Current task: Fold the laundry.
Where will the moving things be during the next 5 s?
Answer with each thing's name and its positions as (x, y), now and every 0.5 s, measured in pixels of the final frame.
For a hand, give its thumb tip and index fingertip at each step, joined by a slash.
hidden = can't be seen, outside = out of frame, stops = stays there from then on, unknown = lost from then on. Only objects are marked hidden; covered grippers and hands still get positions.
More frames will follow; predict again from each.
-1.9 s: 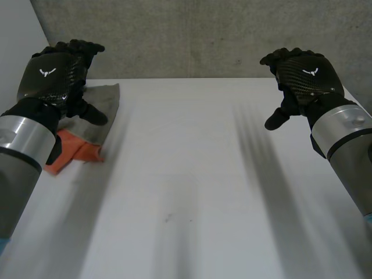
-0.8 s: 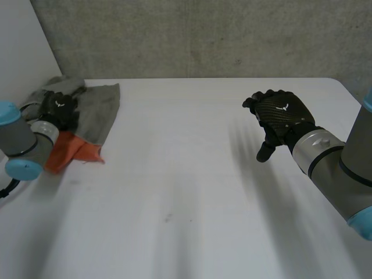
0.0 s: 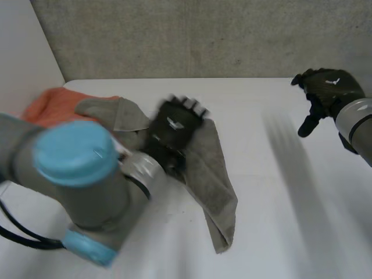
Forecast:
gray towel: (173, 157) (173, 157) (173, 157) (173, 157) (173, 157) (174, 157) (177, 156) (177, 156) (170, 122) (215, 141) (203, 15)
left robot hand: (181, 170)/(206, 112) (134, 143)/(155, 101) (131, 133)/(145, 105) (137, 122)/(135, 107) (140, 129)/(148, 105) (139, 128)/(149, 106) (134, 108)/(137, 99) (132, 108)/(135, 98) (105, 67)/(112, 51) (103, 101)/(110, 83) outside
right robot hand: (302, 134)/(292, 83) (233, 212)/(214, 159) (231, 220)/(220, 183) (241, 206)/(224, 174) (240, 214)/(223, 178) (241, 221)/(223, 179) (238, 219)/(227, 171) (220, 241)/(208, 192) (277, 138)/(272, 119) (317, 96)/(309, 83) outside

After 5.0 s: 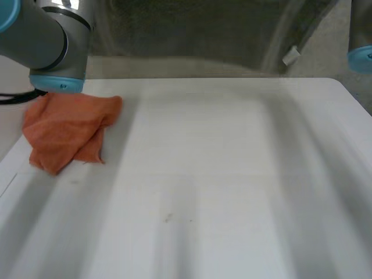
gray towel: (203, 15) (203, 74) (203, 133) (209, 150) (209, 151) (204, 147) (204, 145) (204, 143) (208, 147) (218, 159) (226, 166)
left robot hand: outside outside (103, 176)/(110, 162) (102, 171)/(109, 157) (105, 159)/(112, 144) (101, 150)/(108, 135) (98, 156)/(106, 141) (96, 165)/(105, 150) (101, 167)/(110, 152) (116, 156)/(125, 142) (130, 144)/(139, 126)
right robot hand: outside outside (307, 176)/(302, 162) (310, 187)/(301, 161) (307, 205)/(295, 174) (304, 196)/(294, 172) (311, 183)/(302, 164) (320, 171)/(311, 155) (326, 162)/(317, 147) (328, 156)/(319, 140) (330, 152)/(318, 129)

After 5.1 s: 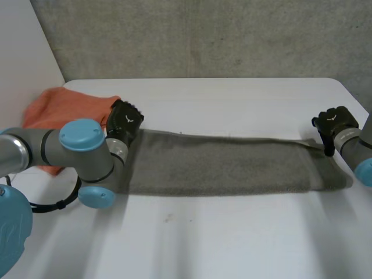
gray towel: (226, 164) (226, 166) (224, 166) (273, 172) (227, 170) (223, 171) (223, 171) (223, 171) (223, 171) (224, 172) (230, 174)
left robot hand: (132, 139)/(142, 119) (115, 153)/(133, 106) (115, 183)/(130, 132) (110, 180)/(124, 127) (108, 172)/(121, 118) (134, 169)/(153, 118) (180, 195)/(203, 162) (175, 203)/(195, 174) (176, 196)/(195, 169) (174, 190)/(191, 163) (157, 189)/(175, 150)
right robot hand: (329, 153)/(314, 123) (338, 153)/(324, 110) (342, 184)/(337, 169) outside (195, 164)/(180, 148) (250, 177)/(229, 133) (281, 209)/(264, 174) (280, 208)/(265, 175) (281, 207)/(265, 174) (281, 202)/(266, 171) (284, 183)/(269, 160)

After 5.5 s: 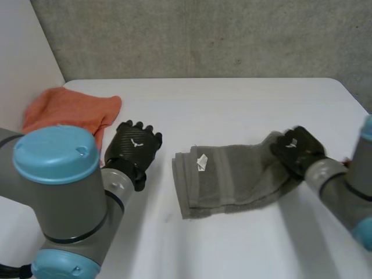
gray towel: (235, 176) (221, 178) (215, 179) (214, 181) (214, 181) (213, 181) (211, 180) (217, 168) (266, 126) (338, 120) (341, 121)
left robot hand: (139, 188)/(159, 137) (174, 159)/(187, 104) (190, 181)/(200, 129) (184, 207)/(196, 158) (181, 179)/(196, 122) (167, 156)/(187, 88) (165, 168)/(184, 102) (160, 175)/(177, 111) (156, 175)/(173, 113) (158, 181)/(175, 122) (156, 179)/(173, 119)
right robot hand: (286, 164)/(273, 149) (261, 161)/(247, 120) (246, 174)/(231, 128) (236, 196)/(216, 154) (249, 195)/(231, 149) (268, 215)/(254, 170) (245, 203)/(236, 170) (236, 179)/(228, 154) (285, 128)/(280, 107) (355, 134)/(358, 107) (360, 134)/(358, 98)

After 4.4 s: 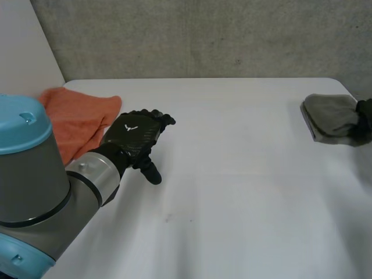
orange towel: (69, 128) (69, 128) (69, 128) (69, 128) (72, 129) (104, 142) (172, 185) (181, 181) (223, 162) (247, 160) (244, 176)
left robot hand: (158, 181)/(174, 122) (157, 180)/(174, 120) (140, 166)/(152, 107) (78, 131)/(77, 81) (61, 146)/(66, 110) (116, 141)/(126, 111) (163, 177)/(179, 126) (118, 174)/(130, 140) (121, 127)/(131, 81) (148, 138)/(155, 88) (192, 189)/(195, 153)
right robot hand: (353, 134)/(358, 110) (360, 134)/(358, 98) outside (279, 133)/(259, 78) (233, 207)/(203, 156) (265, 178)/(245, 127) (281, 171)/(265, 122) (234, 207)/(209, 160) (250, 133)/(235, 105) (247, 106)/(239, 90) (227, 143)/(214, 113)

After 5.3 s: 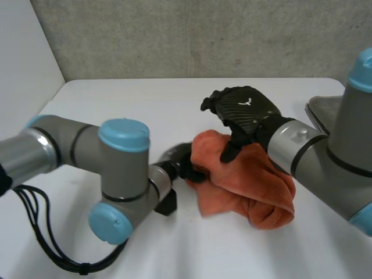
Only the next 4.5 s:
orange towel: (243, 179) (208, 172) (191, 173) (179, 173) (182, 166) (185, 160) (189, 156) (191, 154) (191, 154) (186, 154)
left robot hand: (203, 177)/(202, 157) (138, 149)/(137, 131) (127, 152)/(126, 135) (121, 151)/(118, 134) (112, 155)/(112, 131) (104, 160)/(107, 127) (109, 175)/(114, 143) (116, 190)/(123, 158) (114, 186)/(122, 159) (101, 150)/(108, 131)
right robot hand: (224, 159)/(202, 108) (316, 215)/(291, 171) (260, 232)/(246, 182) (233, 213)/(224, 191) (240, 185)/(229, 155) (248, 156)/(234, 119) (268, 158)/(251, 115) (280, 178)/(262, 134) (280, 186)/(262, 142) (290, 177)/(274, 132)

